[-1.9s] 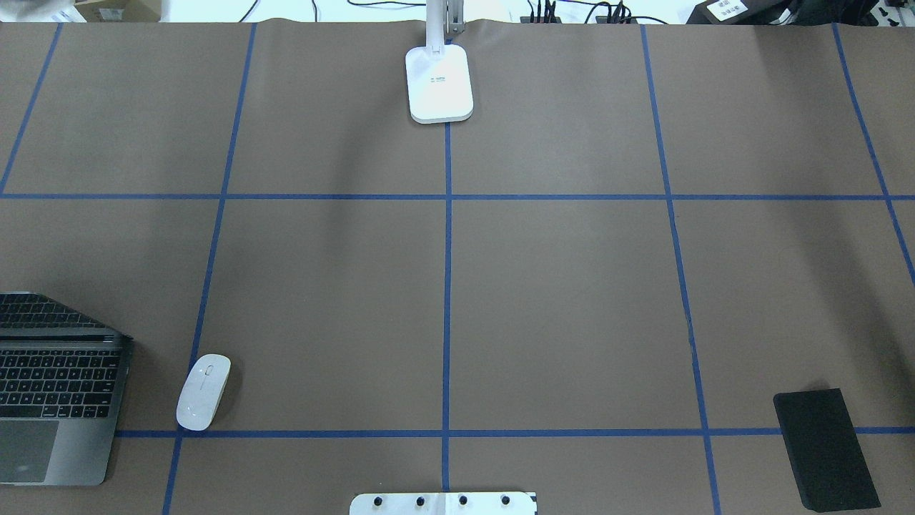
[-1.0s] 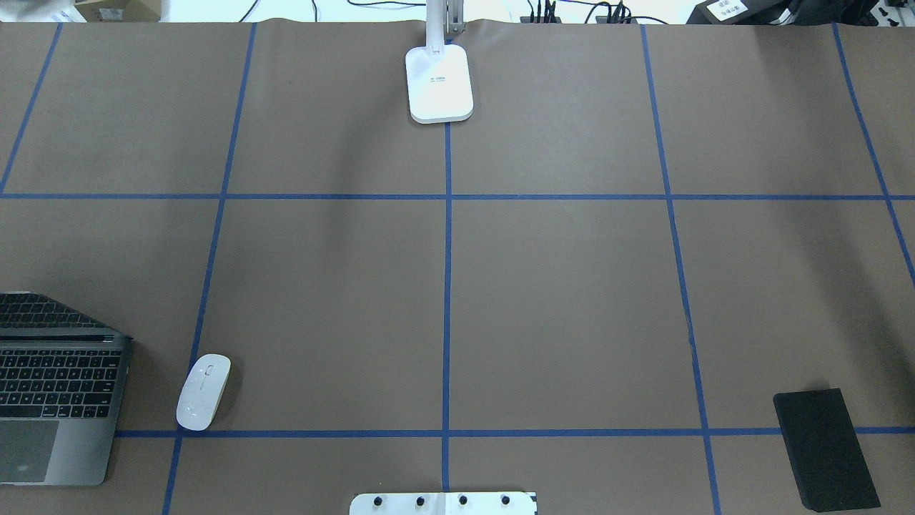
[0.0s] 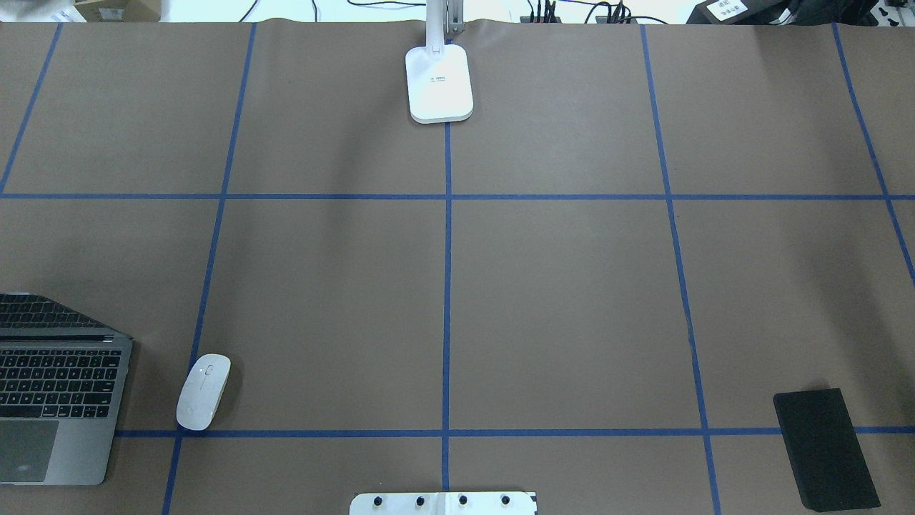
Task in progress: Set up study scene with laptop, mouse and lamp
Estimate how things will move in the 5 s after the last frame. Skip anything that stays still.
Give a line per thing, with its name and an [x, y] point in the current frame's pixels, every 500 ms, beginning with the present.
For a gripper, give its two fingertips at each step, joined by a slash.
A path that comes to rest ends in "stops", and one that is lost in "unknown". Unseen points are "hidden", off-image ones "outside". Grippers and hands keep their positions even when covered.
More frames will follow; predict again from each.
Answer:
gray open laptop: [26, 392] [26, 392] [26, 392] [26, 392] [24, 394] [19, 399] [29, 401] [69, 376] [132, 294] [190, 218] [268, 189]
robot's left gripper: outside outside outside outside outside outside outside [1, 290]/[4, 286] [59, 208]/[61, 205] [132, 121]/[134, 117] [235, 101]/[236, 97]

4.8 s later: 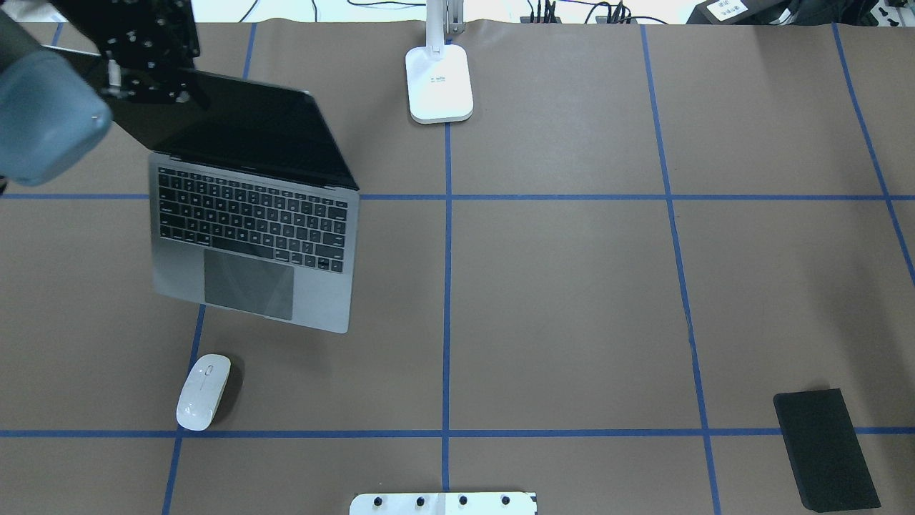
gray open laptop: [243, 197] [317, 172] [339, 174] [355, 180] [371, 187] [373, 182] [371, 176] stops
robot's left gripper: [201, 108]/[203, 104] [289, 86]/[291, 83] [348, 102]/[348, 99] [365, 121]/[365, 118] [371, 120]/[371, 117] [372, 118]/[372, 114] [367, 111]/[369, 98] [316, 132]/[335, 82] [225, 151]/[272, 96] [142, 179]/[210, 145] [128, 183]/[200, 155]

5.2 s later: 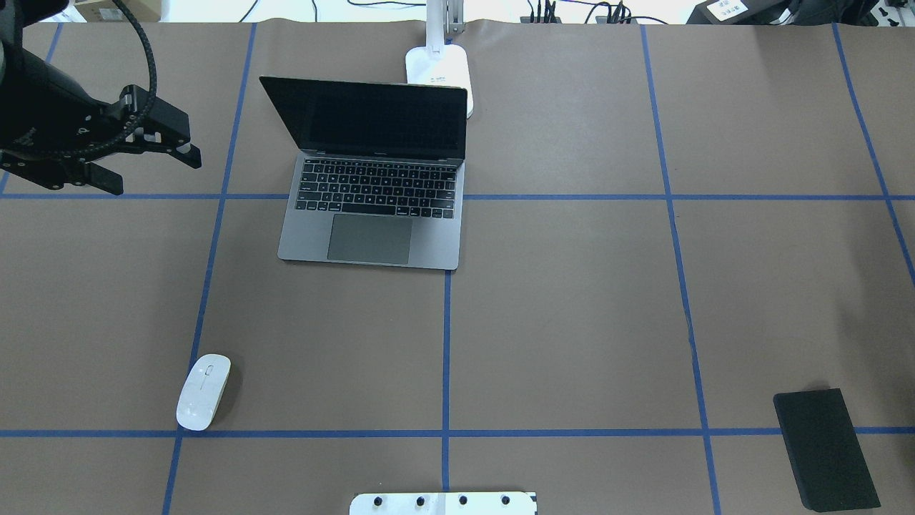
black mouse pad: [826, 449] [826, 449] [826, 449] [826, 449] [826, 449] [819, 451] [803, 446] [780, 406] [745, 323] [687, 260] [634, 232]
robot's left gripper: [125, 185]/[197, 161] [108, 193]/[181, 175] [102, 197]/[175, 179] [99, 199]/[172, 182] [97, 204]/[170, 188] [96, 206]/[169, 191] [96, 207]/[169, 192] [92, 212]/[164, 197] [65, 200]/[137, 190] [26, 192]/[98, 188] [12, 188]/[83, 184]
robot's right gripper: outside [900, 419]/outside [858, 427]/[895, 428] [843, 440]/[881, 439] [828, 448]/[865, 446] [823, 452]/[853, 449] [831, 452]/[832, 452] [811, 416]/[812, 416] [765, 320]/[766, 320] [705, 263]/[706, 264] [645, 229]/[647, 229]

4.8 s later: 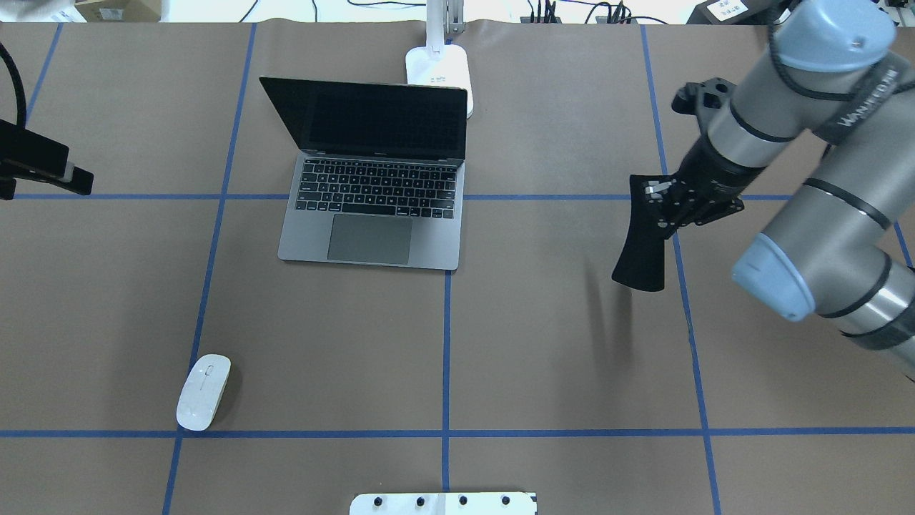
black mouse pad: [645, 233] [611, 231] [586, 224] [564, 222] [541, 240] [532, 248] stops
robot's left gripper: [16, 189]/[88, 185] [1, 185]/[73, 182] outside/[70, 181] outside/[69, 181] outside/[67, 181] [7, 188]/[81, 181] [83, 226]/[153, 226] [125, 264]/[188, 273] [145, 312]/[202, 325] [164, 352]/[218, 365] [169, 372]/[223, 386]
robot's right gripper: [658, 237]/[660, 237] [623, 231]/[625, 231] [595, 225]/[596, 225] [574, 218]/[575, 218] [550, 208]/[585, 208] [578, 217]/[639, 215] [669, 227]/[729, 220] [751, 234]/[810, 220] [826, 254]/[882, 231] [877, 267]/outside [914, 272]/outside

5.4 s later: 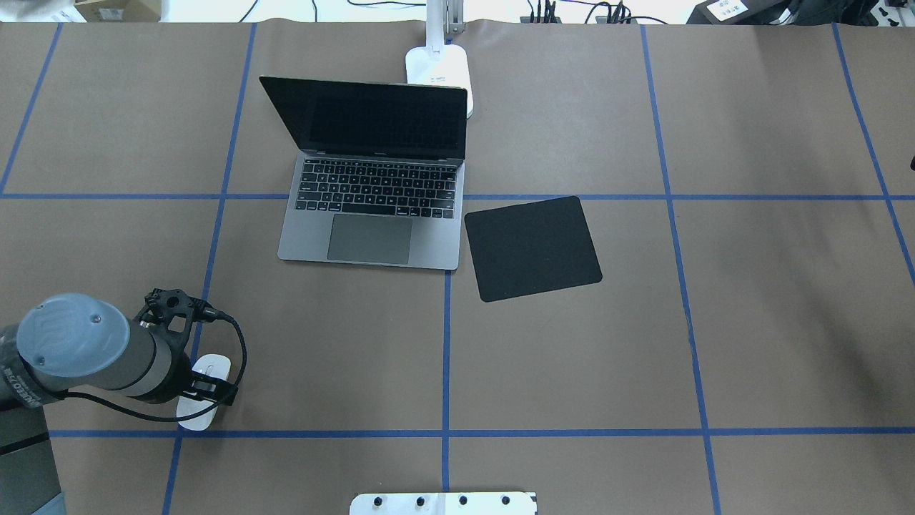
white computer mouse: [203, 391] [204, 391] [221, 384] [272, 351] [362, 295] [447, 253] [512, 218] [529, 220] hidden [510, 243] [510, 243]
robot's left gripper: [173, 384]/[226, 397] [184, 392]/[222, 401] [196, 395]/[231, 403] [256, 348]/[294, 355] [340, 302]/[380, 304] [434, 263]/[474, 260] [495, 228]/[532, 222] [517, 226]/[551, 220] [512, 243]/[545, 237] [497, 253]/[531, 246] [480, 246]/[536, 239]

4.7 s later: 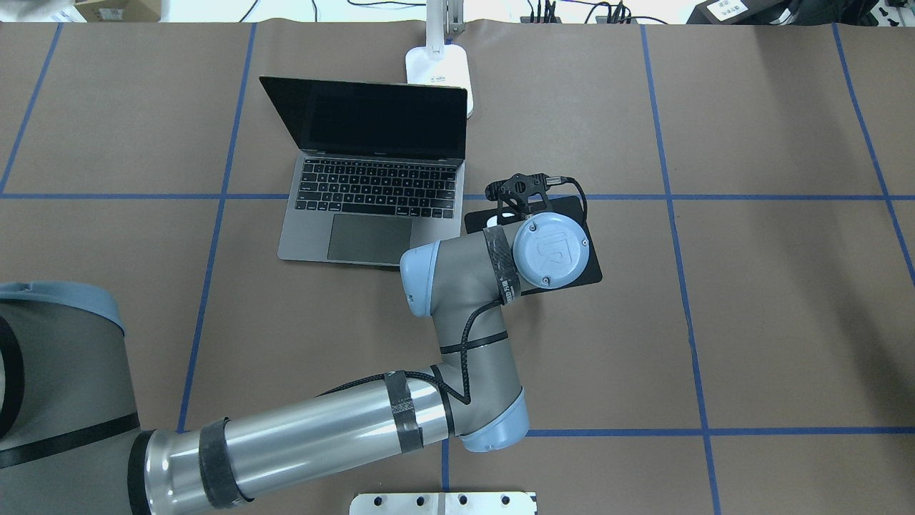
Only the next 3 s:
robot's left gripper: [495, 252]/[536, 245] [442, 238]/[506, 233] [267, 210]/[341, 213] [80, 178]/[157, 189] outside/[18, 171] outside outside

